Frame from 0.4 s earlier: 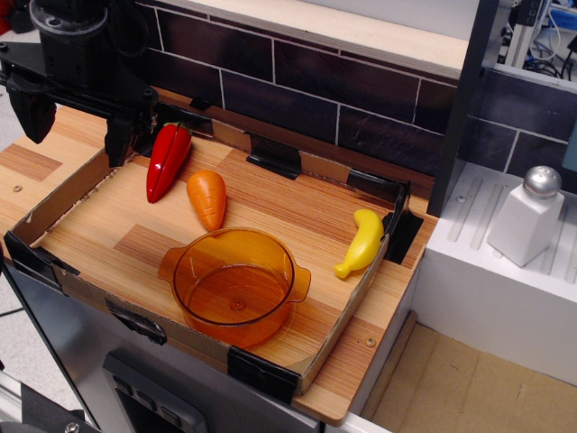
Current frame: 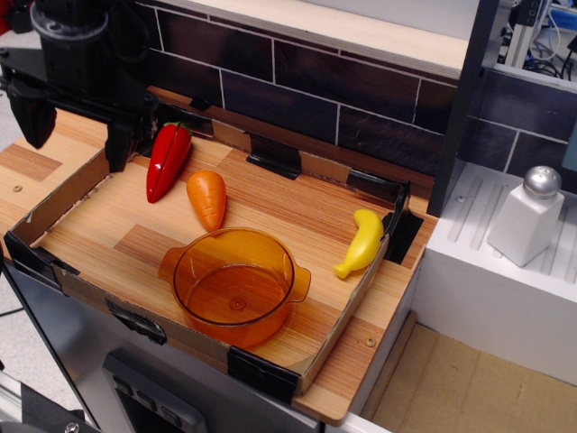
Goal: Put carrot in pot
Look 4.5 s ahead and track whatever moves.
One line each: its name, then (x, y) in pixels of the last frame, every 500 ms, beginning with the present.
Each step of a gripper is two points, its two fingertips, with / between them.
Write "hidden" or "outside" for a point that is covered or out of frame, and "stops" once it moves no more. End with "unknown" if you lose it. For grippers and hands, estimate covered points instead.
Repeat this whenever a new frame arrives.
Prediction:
orange toy carrot: (207, 198) (207, 198) (207, 198) (207, 198) (210, 198) (214, 194) (226, 186) (232, 236) (232, 282) (217, 291)
black robot gripper: (38, 148)/(116, 171) (93, 163)/(167, 168) (149, 178)/(218, 165) (173, 202)/(239, 183) (183, 213)/(238, 198) (190, 211)/(238, 199) (199, 205)/(256, 193) (200, 246)/(267, 237) (189, 259)/(271, 251) (173, 204)/(263, 192)

